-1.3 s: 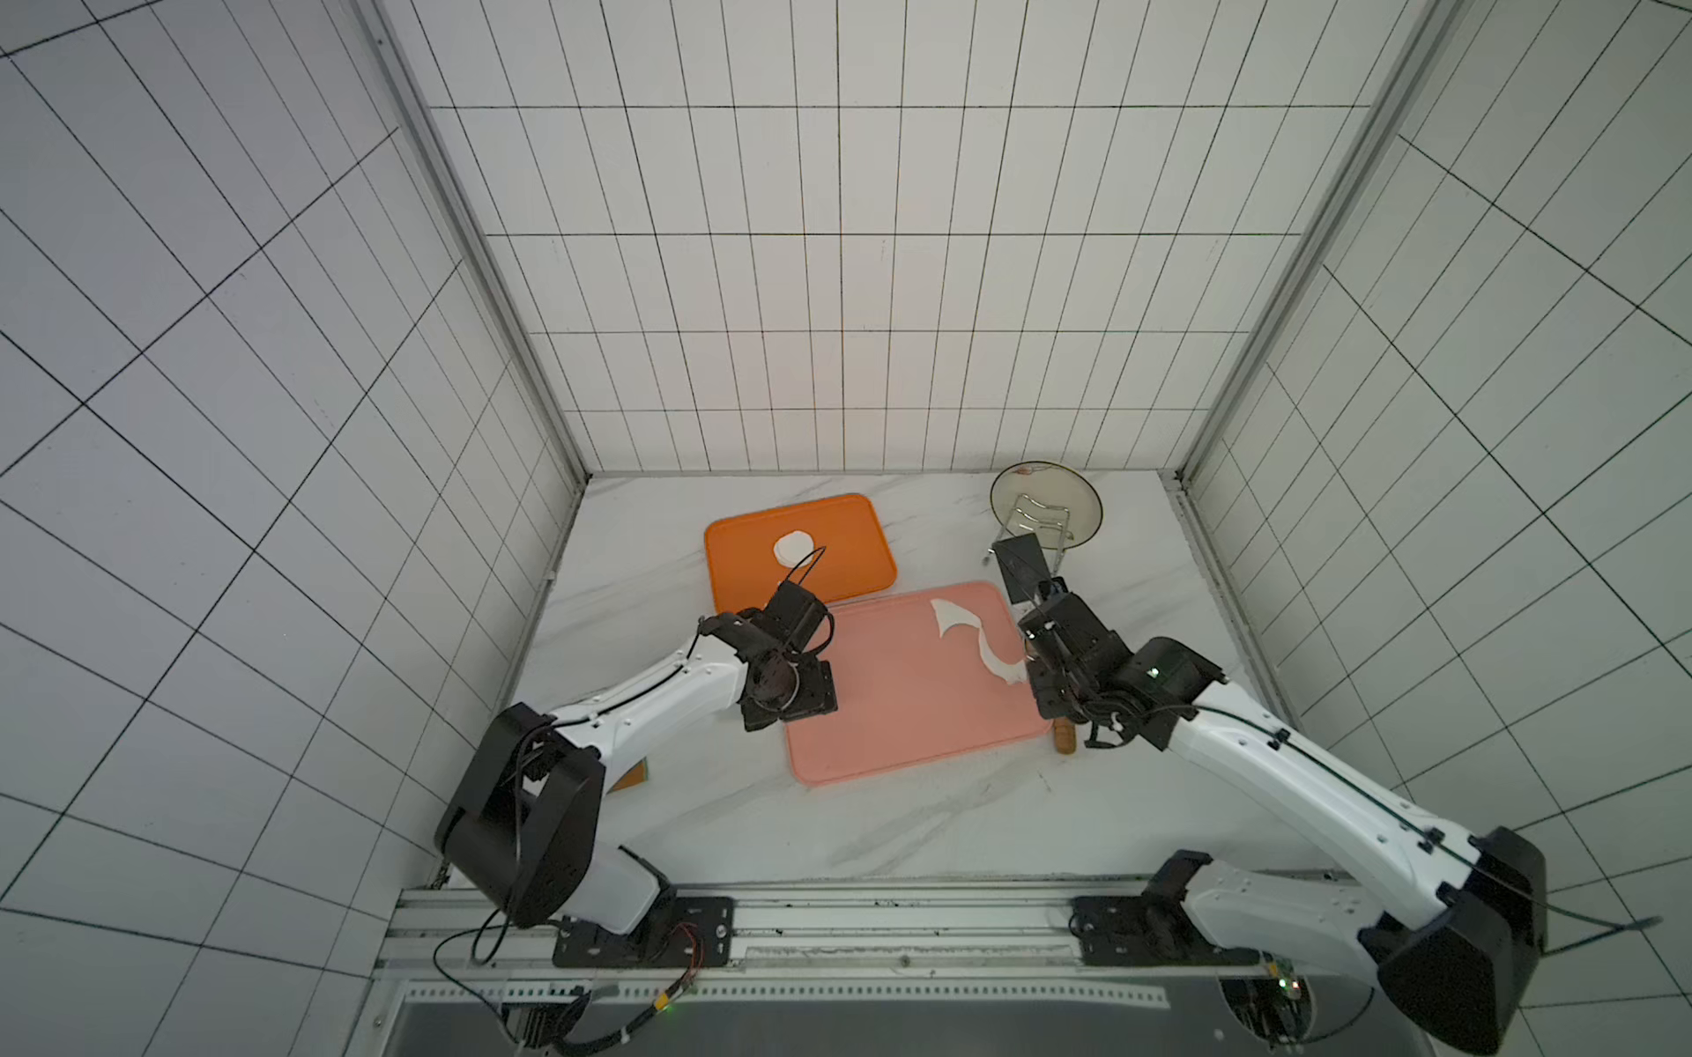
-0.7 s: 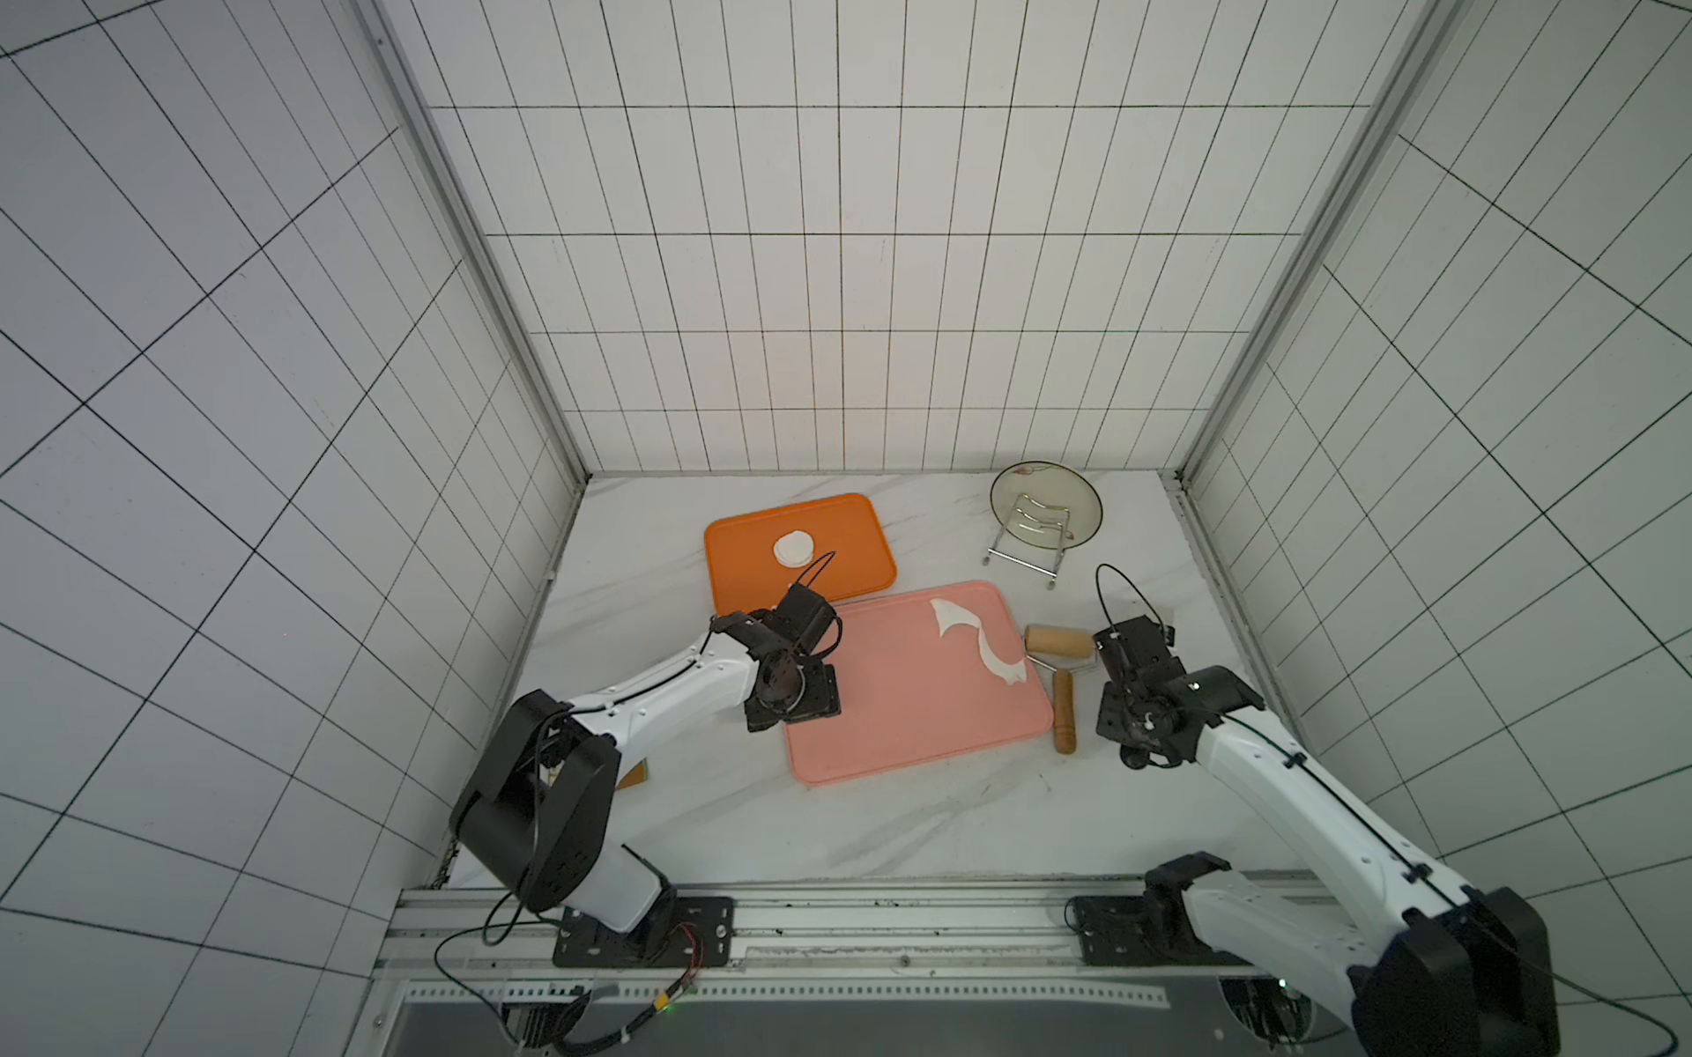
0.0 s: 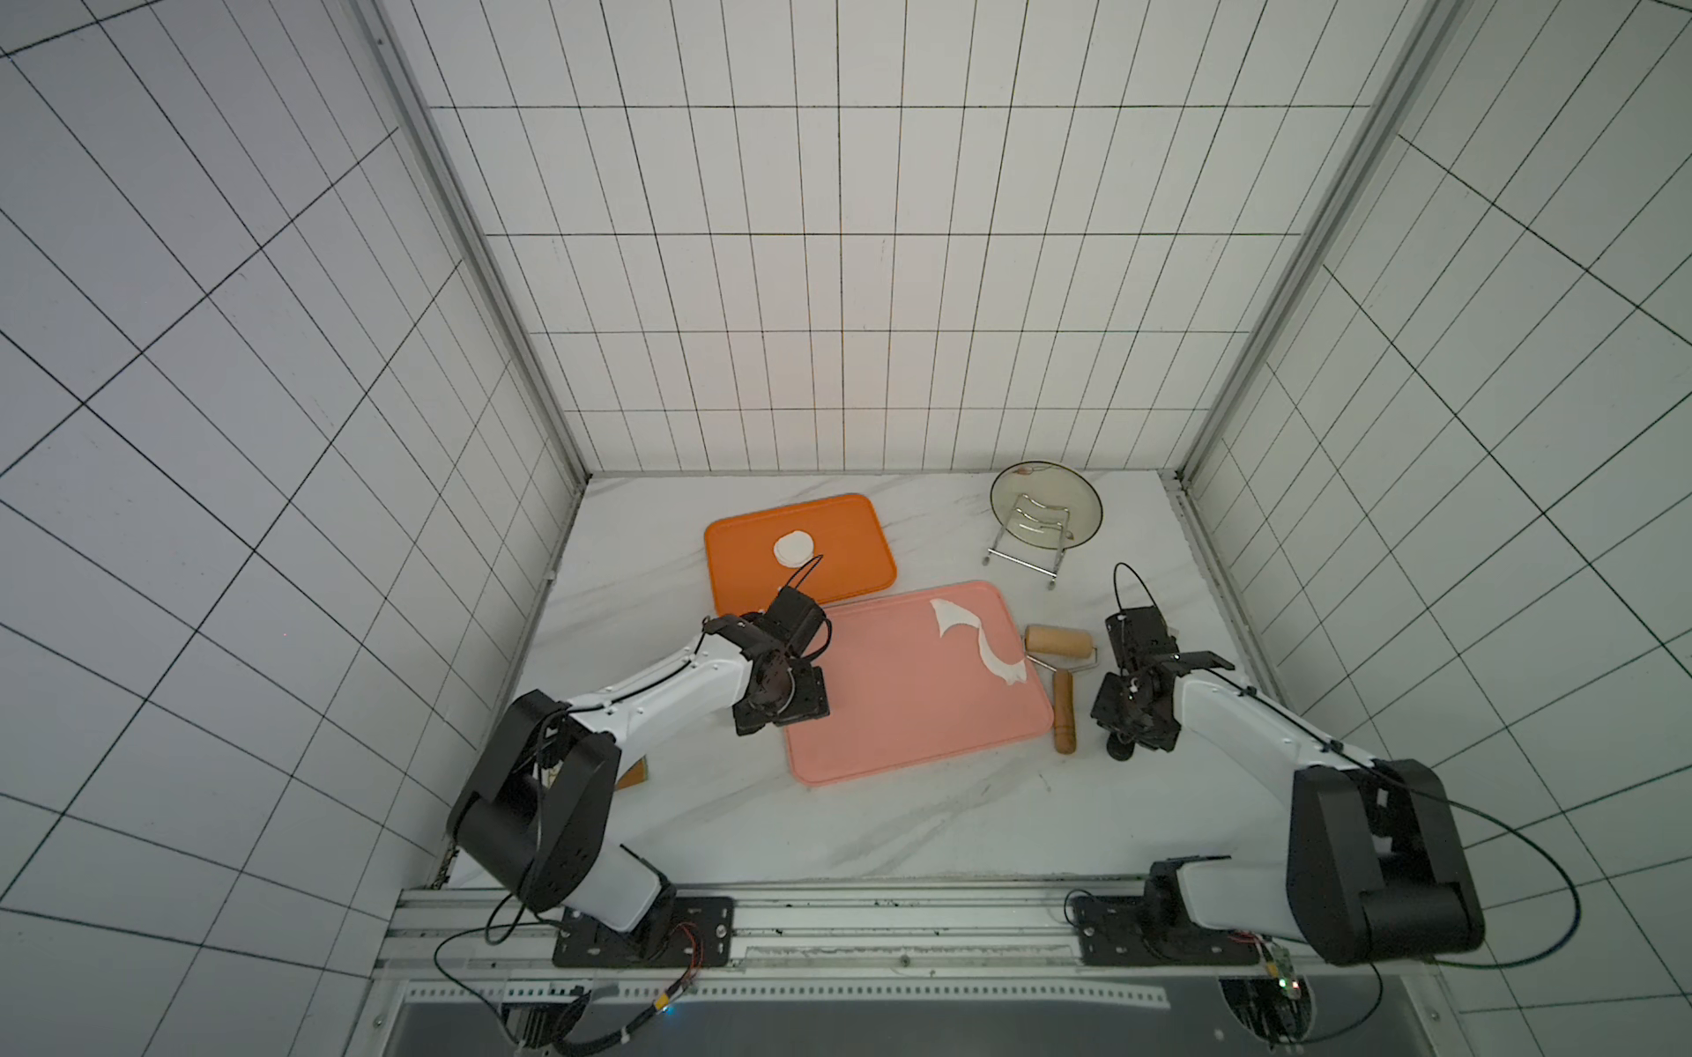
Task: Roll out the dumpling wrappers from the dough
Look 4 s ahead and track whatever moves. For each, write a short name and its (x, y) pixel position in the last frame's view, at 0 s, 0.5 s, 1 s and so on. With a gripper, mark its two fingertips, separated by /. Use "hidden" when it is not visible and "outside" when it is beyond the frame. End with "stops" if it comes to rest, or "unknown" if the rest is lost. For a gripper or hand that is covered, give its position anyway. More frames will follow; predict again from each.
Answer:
robot's left gripper: (765, 721)/(816, 709) (761, 721)/(813, 708) (759, 723)/(810, 710) (757, 726)/(808, 712) (747, 715)/(798, 699) (703, 644)/(767, 619) (628, 598)/(691, 567) (594, 620)/(656, 592) (611, 626)/(671, 601)
robot's right gripper: (1115, 719)/(1137, 729) (1114, 724)/(1135, 736) (1113, 724)/(1134, 735) (1109, 721)/(1138, 737) (1117, 714)/(1145, 730) (1084, 630)/(1134, 647) (1083, 566)/(1136, 582) (1140, 559)/(1207, 585) (1149, 614)/(1215, 641)

